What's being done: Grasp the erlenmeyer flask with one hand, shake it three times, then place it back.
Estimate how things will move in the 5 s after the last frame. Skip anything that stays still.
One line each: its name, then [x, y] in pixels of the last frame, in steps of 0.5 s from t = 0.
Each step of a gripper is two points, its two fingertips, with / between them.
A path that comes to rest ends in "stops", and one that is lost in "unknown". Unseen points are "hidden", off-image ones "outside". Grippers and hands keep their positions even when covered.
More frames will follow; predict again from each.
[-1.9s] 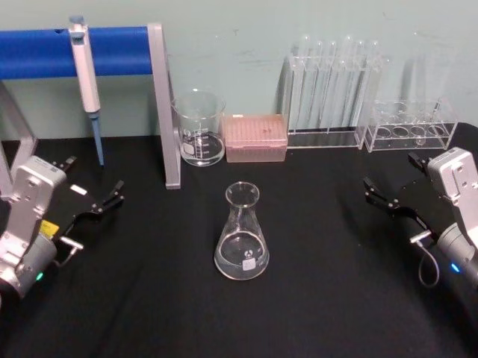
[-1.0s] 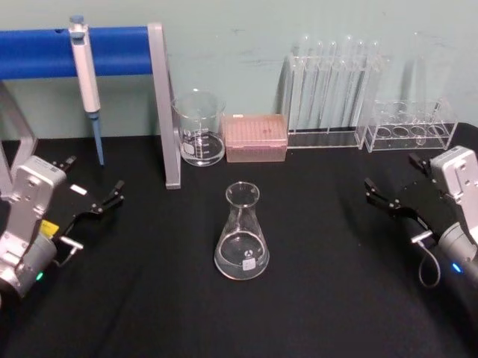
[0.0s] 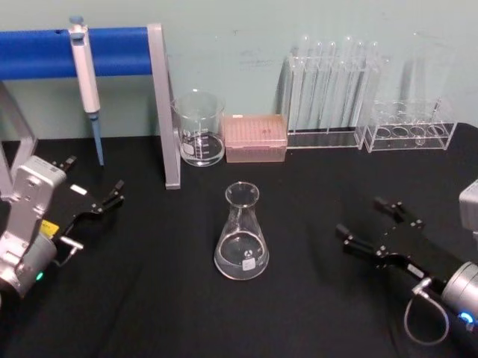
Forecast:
robot's right gripper: [341, 231]/[377, 204] [304, 242]/[335, 210] [278, 241]/[305, 206] [255, 231]/[279, 196] [238, 221]/[261, 186] [231, 222]/[254, 187] [230, 222]/[253, 188] [229, 223]/[252, 188] [229, 223]/[252, 189] [230, 221]/[251, 189] [234, 213]/[246, 196]

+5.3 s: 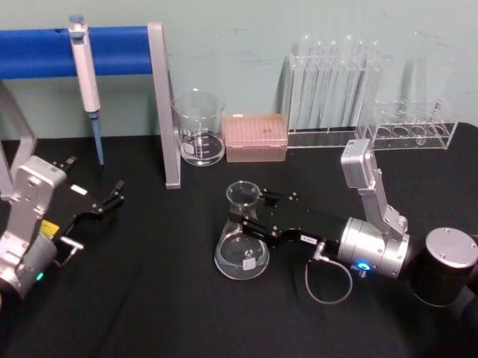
glass erlenmeyer flask: [242, 234] [251, 214] [261, 188] [289, 151] [305, 149] [273, 161] [216, 181] [216, 181] [287, 147] [330, 141] [338, 141]
robot's right gripper: [235, 212]/[245, 197] [237, 211]/[247, 196] [260, 162]/[274, 149] [291, 123]/[310, 113] [305, 121]/[325, 113] [269, 134]/[287, 122] [200, 163]/[214, 145] [203, 159]/[218, 141] [287, 120]/[306, 109] [378, 111]/[401, 105] [335, 115]/[356, 106]

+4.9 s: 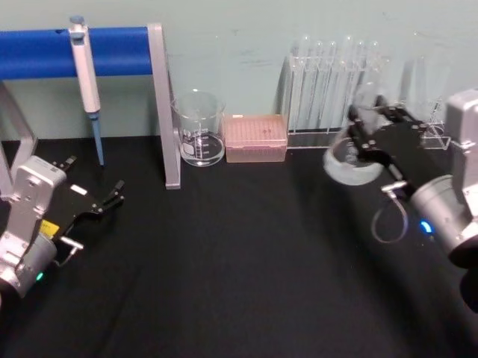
glass erlenmeyer flask: [358, 139] [270, 158] [229, 172] [247, 170] [287, 161] [327, 152] [279, 159] [239, 173] [231, 177] [234, 189] [238, 203]
robot's right gripper: [354, 112]/[376, 104] [255, 133]/[274, 120] [215, 152]/[231, 136] [240, 140]/[257, 126] [334, 120]/[354, 111] [343, 122]/[363, 114] [273, 133]/[290, 121] [227, 150]/[243, 136] [224, 153]/[240, 139] [224, 158]/[239, 144] [230, 178]/[244, 164]

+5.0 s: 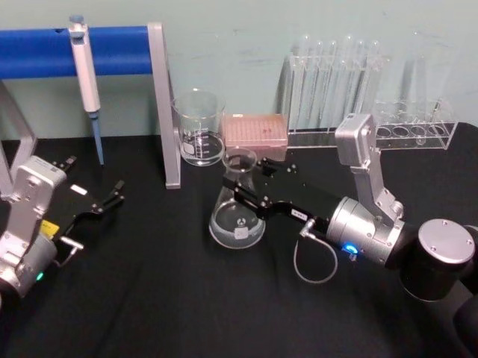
glass erlenmeyer flask: [238, 203] [236, 219] [236, 228] stops
robot's right gripper: [230, 178]/[244, 164] [228, 197]/[241, 183] [228, 205]/[240, 191] [227, 206]/[240, 191] [228, 206]/[240, 192] [228, 206]/[240, 192] [223, 212]/[244, 187] [220, 216]/[248, 184] [220, 215]/[248, 184] [227, 232]/[253, 197] [273, 229]/[302, 196]

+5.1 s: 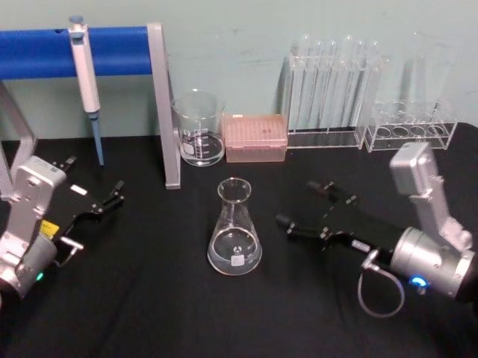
robot's right gripper: [283, 219]/[313, 187] [312, 152]/[354, 128] [306, 153]/[348, 136] [303, 183]/[343, 170] stops

